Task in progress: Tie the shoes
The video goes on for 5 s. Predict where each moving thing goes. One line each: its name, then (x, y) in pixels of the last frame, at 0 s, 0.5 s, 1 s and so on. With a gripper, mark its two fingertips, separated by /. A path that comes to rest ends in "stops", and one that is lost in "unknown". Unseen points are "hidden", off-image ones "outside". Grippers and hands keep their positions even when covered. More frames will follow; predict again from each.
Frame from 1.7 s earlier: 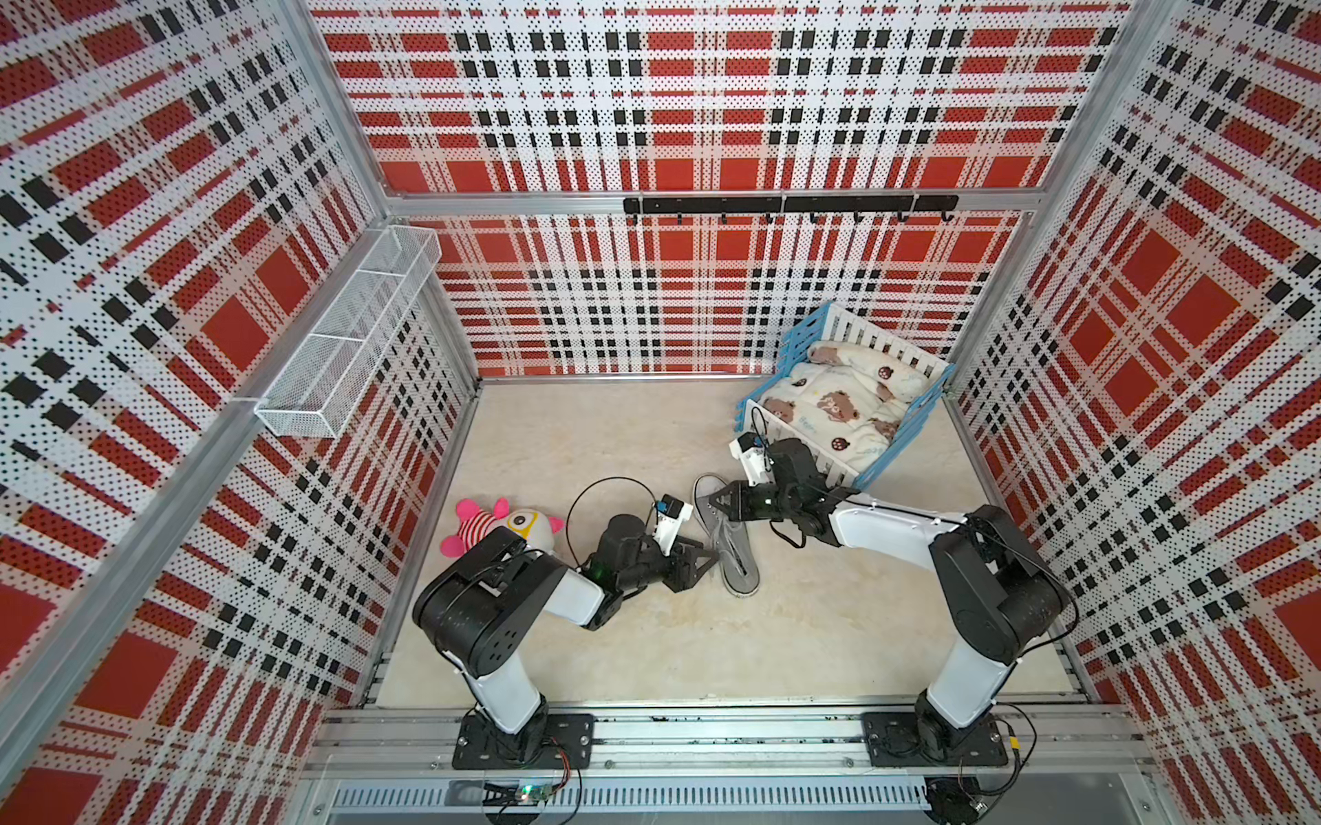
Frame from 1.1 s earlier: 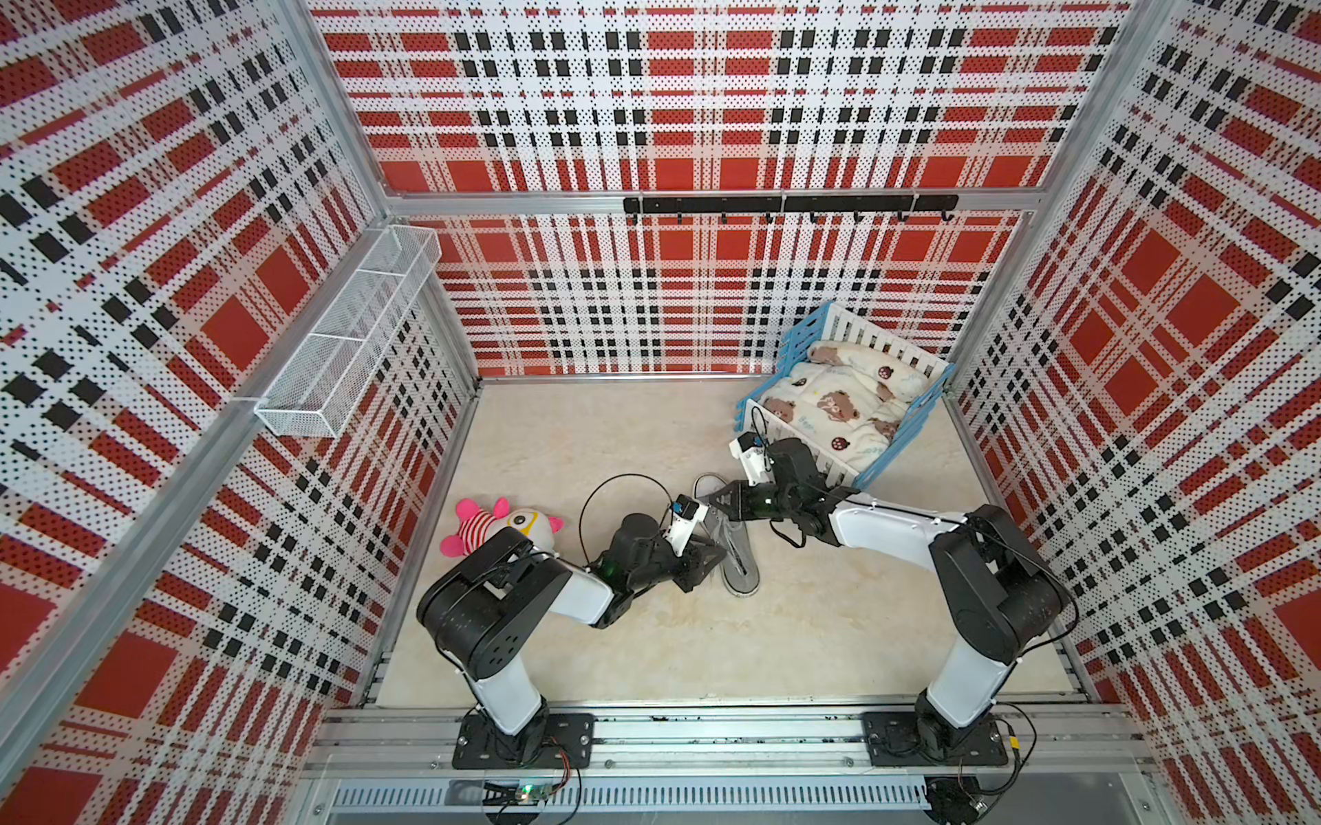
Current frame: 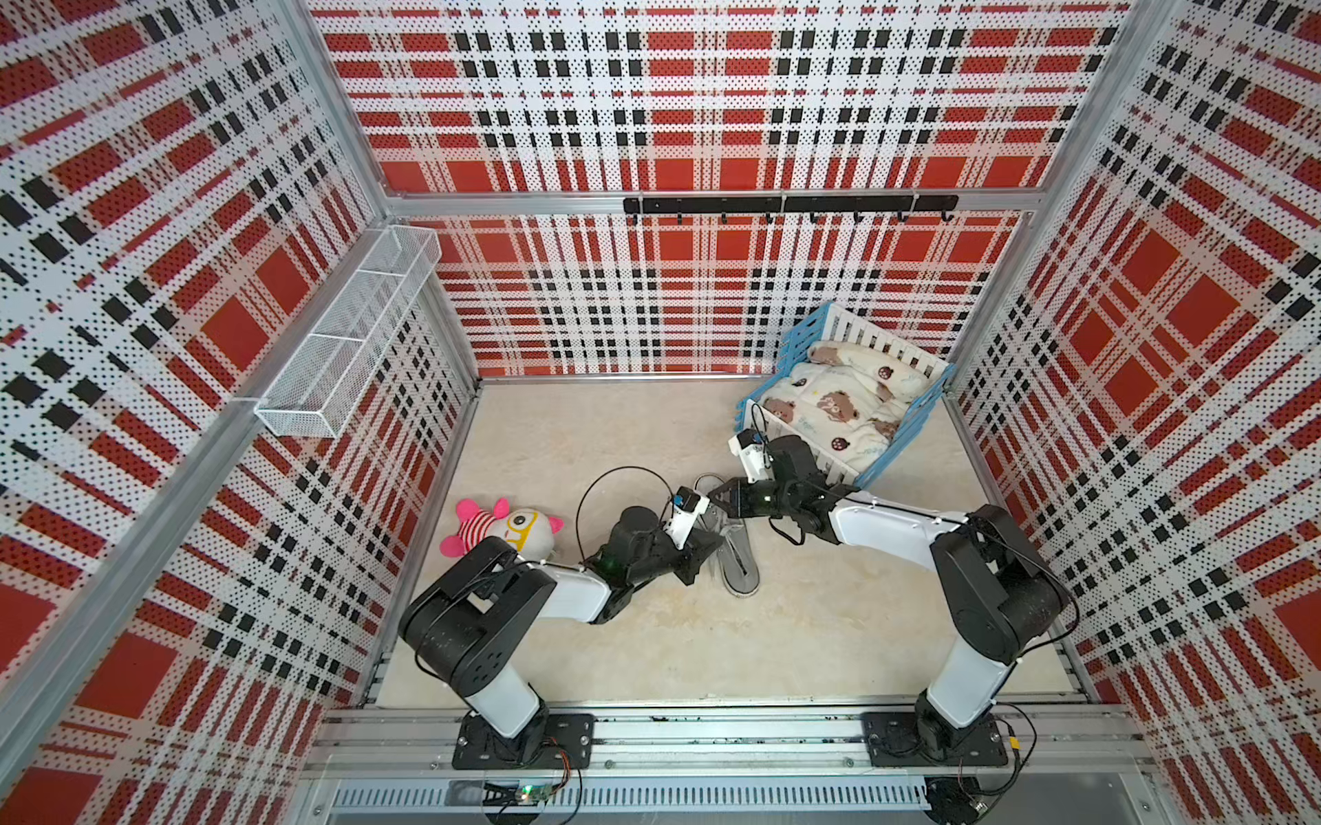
robot's left gripper: (721, 540)/(722, 541) (736, 539)/(736, 540) (760, 536)/(761, 537) (776, 536)/(777, 538) (765, 539)/(776, 555) (720, 540)/(735, 557) (704, 530)/(721, 539) (716, 523)/(733, 533) stops

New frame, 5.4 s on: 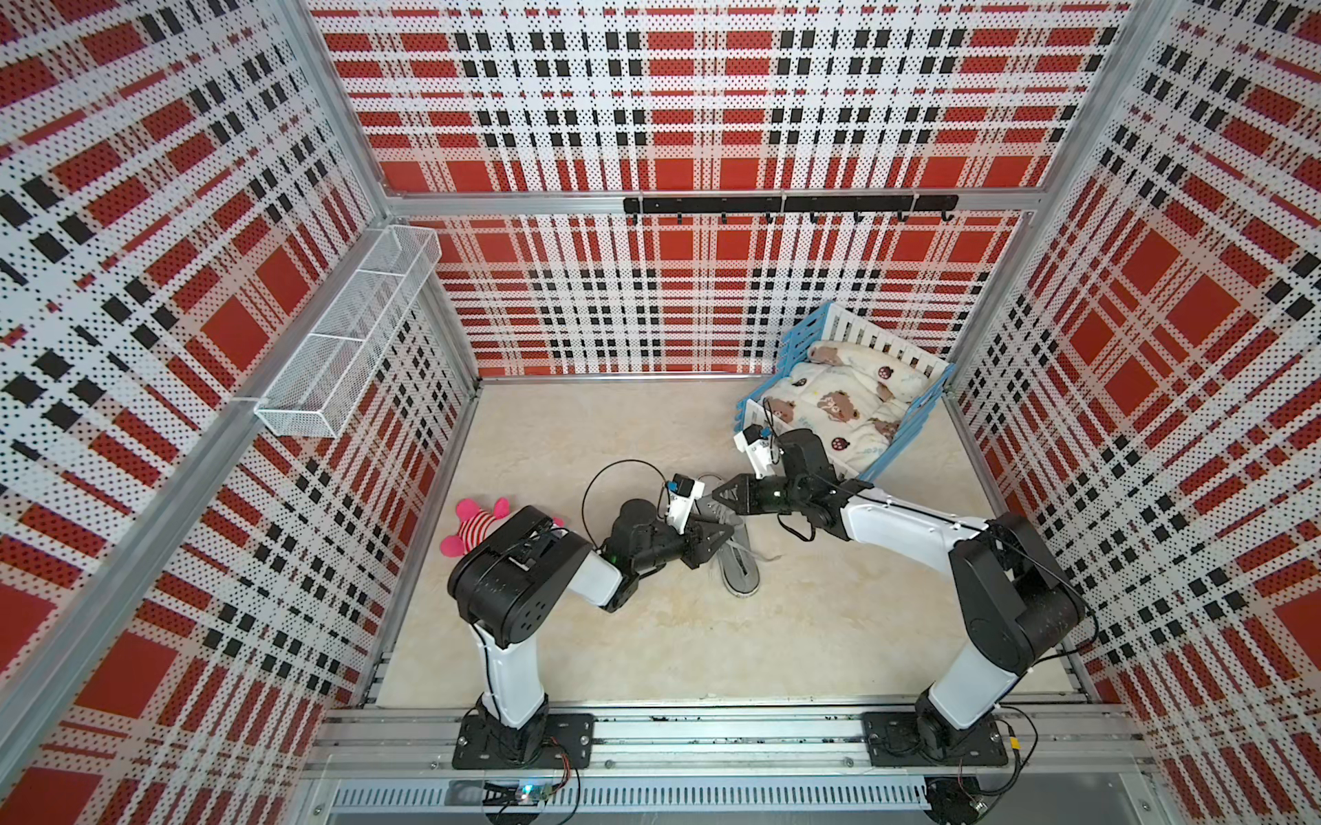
robot's right gripper: (713, 495)/(714, 495) (712, 502)/(714, 502) (712, 501)/(730, 498) (733, 506)/(746, 504) (746, 511)/(770, 504) (746, 536)/(757, 535) (726, 543)/(730, 542) (727, 543)/(736, 540) (719, 521)/(733, 513) (720, 515)/(724, 513) (718, 518)/(720, 517)

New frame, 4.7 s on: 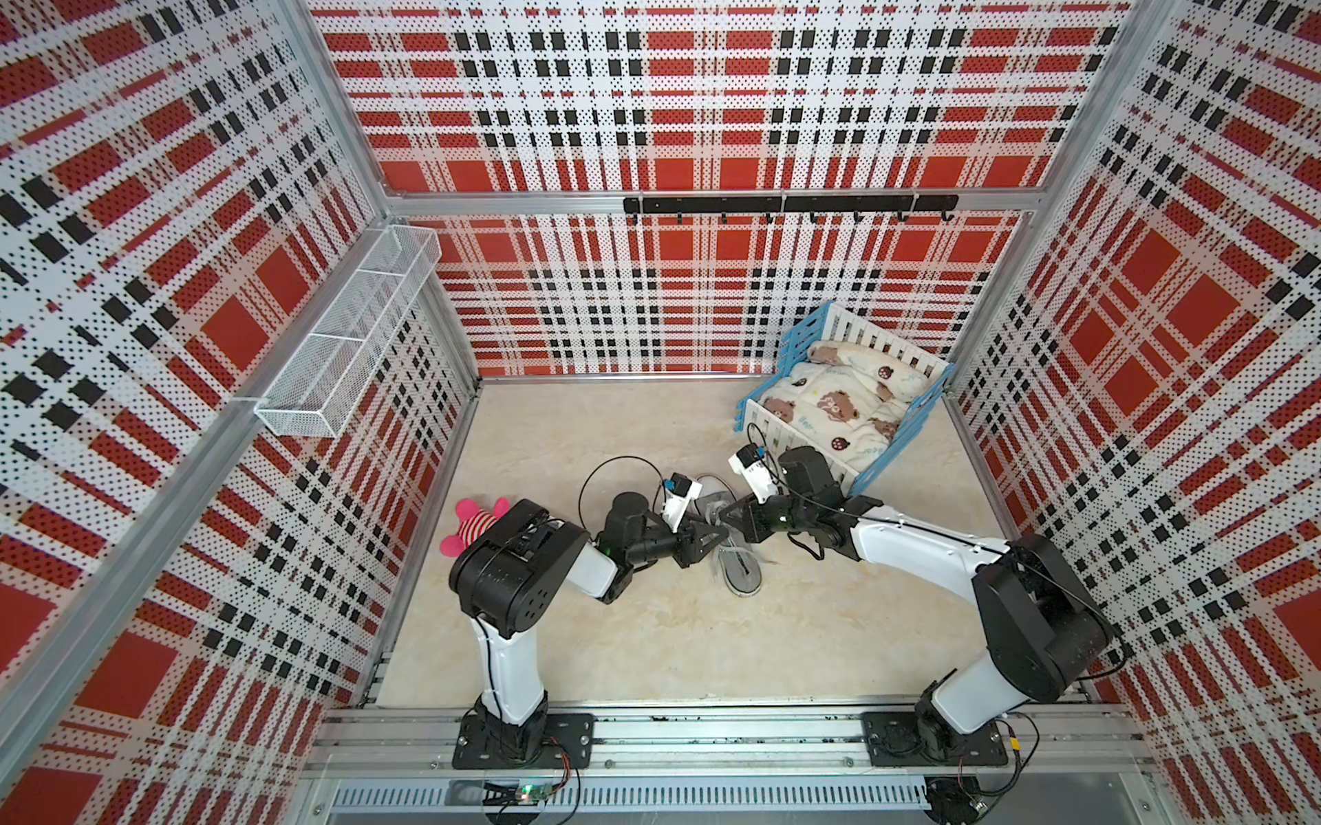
robot's right gripper: (720, 516)/(722, 515) (718, 516)/(719, 515) (719, 515)/(721, 514) (720, 512)/(722, 511) (719, 514)/(729, 509) (744, 541)/(761, 532) (739, 561)/(750, 554) (742, 553)/(744, 552) (747, 546)/(749, 545) (758, 535)/(760, 534) (763, 532)/(765, 532)

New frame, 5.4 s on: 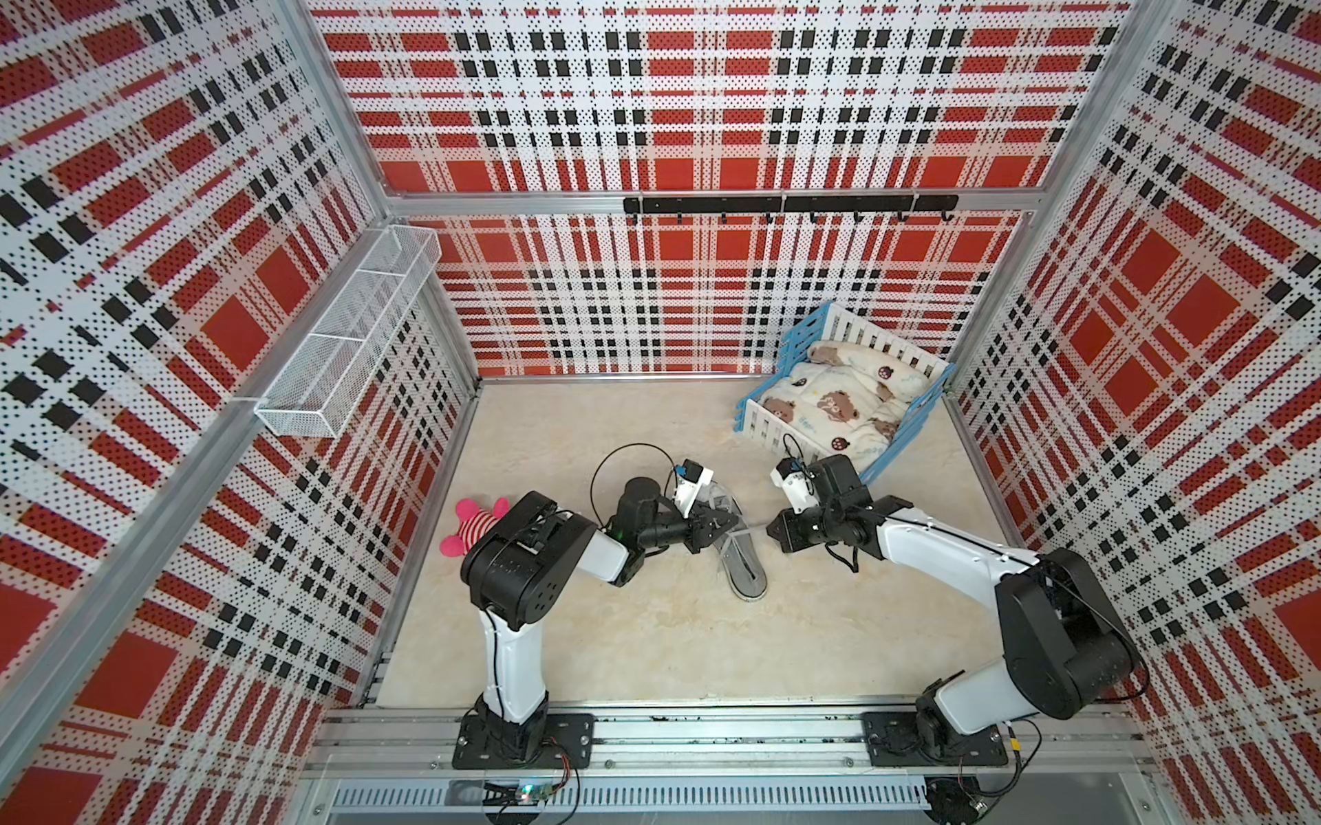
robot's right gripper: (770, 530)/(772, 530) (762, 526)/(764, 526) (744, 532)/(745, 532) (743, 528)/(745, 528) (744, 532)/(750, 531) (744, 535)/(745, 535) (736, 530)/(739, 530) (739, 536)/(755, 536) (751, 537)/(766, 537) (752, 542)/(754, 542) (746, 534)/(751, 534)

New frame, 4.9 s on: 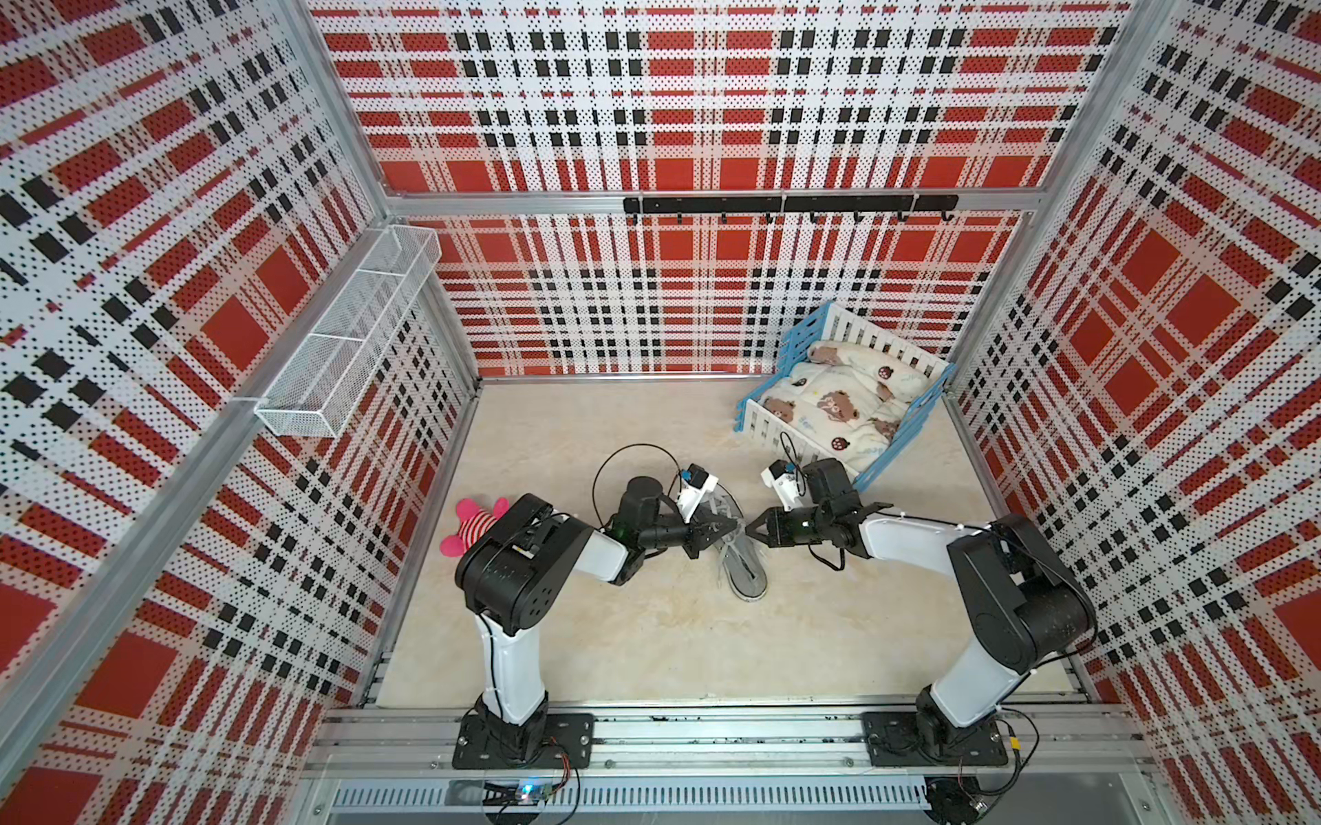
robot's right gripper: (746, 532)/(748, 532) (752, 511)/(764, 511) (731, 508)/(742, 509) (728, 519)/(736, 520) (732, 529)/(734, 529) (739, 527)/(740, 527) (742, 526)/(743, 525) (737, 524)/(739, 524) (736, 525)/(737, 525) (743, 529)/(745, 529) (751, 532)/(753, 532)

